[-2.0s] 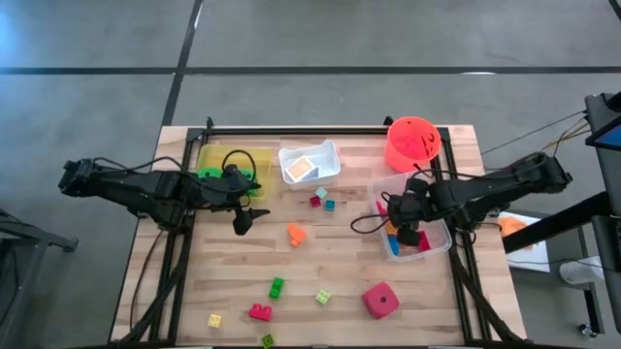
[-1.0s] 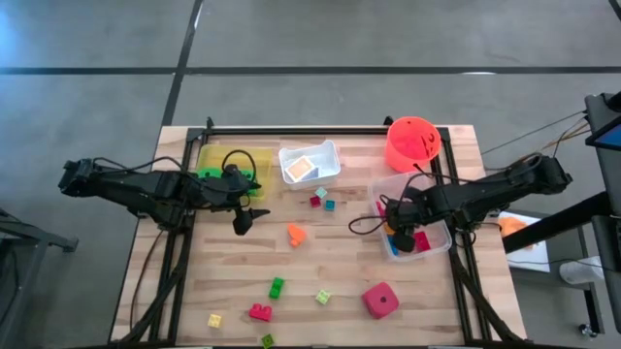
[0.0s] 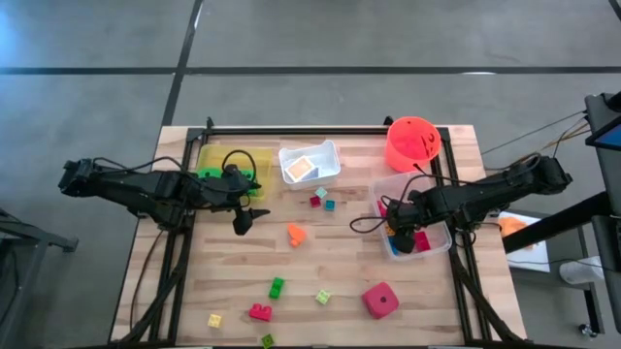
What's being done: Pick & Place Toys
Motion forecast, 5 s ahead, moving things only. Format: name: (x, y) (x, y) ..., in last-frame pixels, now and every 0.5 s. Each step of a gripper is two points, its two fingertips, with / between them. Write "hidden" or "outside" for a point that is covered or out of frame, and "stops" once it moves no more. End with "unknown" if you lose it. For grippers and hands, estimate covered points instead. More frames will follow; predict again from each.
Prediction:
robot's right gripper: (398, 231)/(401, 222) (399, 233)/(403, 225) (397, 240)/(406, 224) (390, 233)/(400, 216) (388, 241)/(396, 220) (393, 284)/(396, 258) (392, 329)/(393, 302) (387, 333)/(386, 308) (385, 324)/(382, 301) (388, 312)/(383, 292) (386, 308)/(384, 297)

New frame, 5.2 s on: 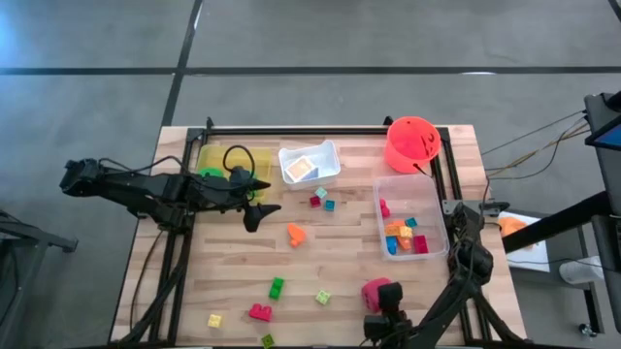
pink foam die: (378, 295) (366, 296) (347, 272) (333, 241) (321, 225) (310, 234) (310, 236) (306, 232) (289, 210) (261, 170) hidden
robot's left gripper: (271, 186)/(280, 206) (278, 204)/(283, 222) (289, 224)/(282, 252) (300, 222)/(296, 248) (306, 212)/(303, 237) (309, 221)/(300, 248) (306, 230)/(301, 244) (302, 225)/(299, 238) (284, 206)/(284, 218) (246, 155)/(254, 162) (231, 146)/(241, 151)
robot's right gripper: (384, 307)/(383, 298) (374, 312)/(374, 302) (351, 284)/(353, 275) (333, 237)/(335, 229) (326, 234)/(328, 225) (314, 241)/(314, 233) (313, 242)/(314, 228) (312, 247)/(314, 218) (319, 237)/(327, 208) (348, 244)/(357, 218) (352, 244)/(365, 222)

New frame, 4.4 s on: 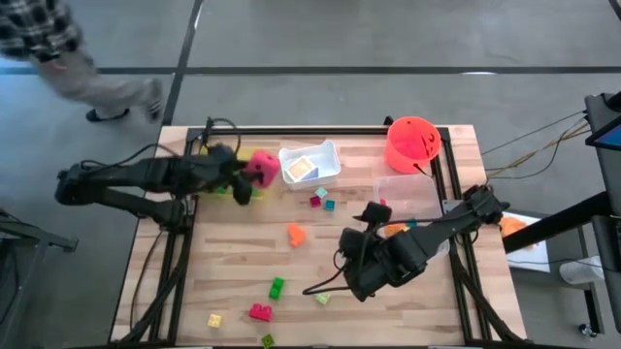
pink foam die: (261, 170) hidden hidden hidden (233, 162) (234, 163) (235, 164) (235, 164) (237, 165) stops
robot's left gripper: (253, 163)/(260, 171) (230, 145)/(240, 150) (229, 147)/(238, 152) (231, 150)/(239, 155) (232, 156)/(240, 162) (235, 161)/(243, 166) (234, 162)/(243, 167) (230, 159)/(249, 172) (231, 160)/(247, 170) (232, 160)/(248, 170) (248, 213)/(258, 228)
robot's right gripper: (345, 244)/(355, 217) (353, 242)/(365, 220) (352, 245)/(365, 224) stops

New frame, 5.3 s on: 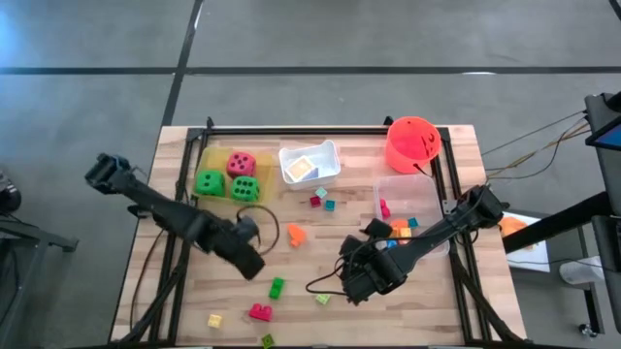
green toy brick: (277, 288) hidden hidden hidden hidden hidden (280, 248) (279, 232) stops
robot's left gripper: (249, 247)/(261, 261) (260, 264)/(274, 278) (268, 269)/(283, 283) (271, 275)/(282, 287) (273, 278)/(278, 283) (280, 267)/(284, 272) (277, 239)/(280, 245) (281, 224)/(283, 231) (280, 219)/(281, 226) (280, 226)/(279, 235) (284, 231)/(282, 240)
robot's right gripper: (347, 252)/(360, 231) (348, 253)/(360, 231) (350, 253)/(361, 231) (351, 252)/(362, 230) (351, 252)/(361, 229) (345, 249)/(356, 226) (332, 253)/(343, 229) (307, 262)/(313, 234) (292, 257)/(298, 228) (281, 253)/(284, 222) (276, 248)/(278, 217)

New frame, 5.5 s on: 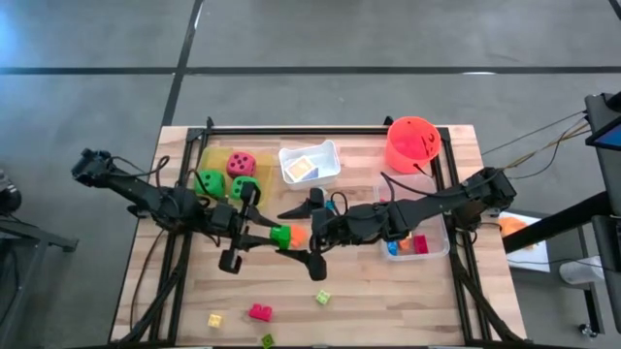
green toy brick: (280, 237) (281, 233) (282, 230) (282, 229) (293, 225) (343, 208) hidden hidden hidden hidden hidden
robot's left gripper: (282, 231)/(279, 241) (283, 229)/(281, 239) (284, 226)/(281, 236) (286, 220)/(282, 238) (281, 212)/(280, 239) (266, 214)/(270, 237) (254, 222)/(259, 244) stops
robot's right gripper: (275, 249)/(278, 217) (274, 244)/(276, 221) (274, 237)/(275, 226) (274, 236)/(275, 226) (283, 237)/(284, 227) (339, 215)/(343, 208) (390, 211)/(395, 205) (408, 221)/(412, 214) (407, 227)/(407, 219) stops

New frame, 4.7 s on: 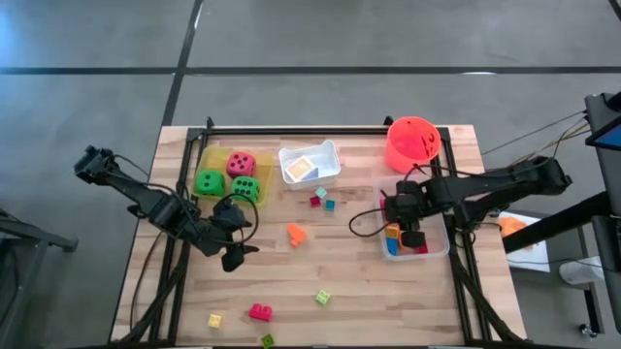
robot's left gripper: (252, 226)/(258, 248) (253, 225)/(258, 248) (253, 225)/(257, 248) (253, 225)/(257, 248) (253, 225)/(257, 248) (253, 225)/(257, 248) (247, 224)/(253, 246) (244, 223)/(251, 244) (243, 222)/(250, 244) (226, 242)/(233, 262) (214, 286)/(213, 311)
robot's right gripper: (399, 223)/(398, 215) (403, 224)/(403, 217) (402, 228)/(401, 221) (402, 230)/(402, 222) (403, 232)/(401, 219) (405, 230)/(403, 212) (409, 224)/(411, 205) (405, 222)/(409, 203) (370, 203)/(379, 186) (330, 205)/(337, 186) (333, 212)/(339, 193)

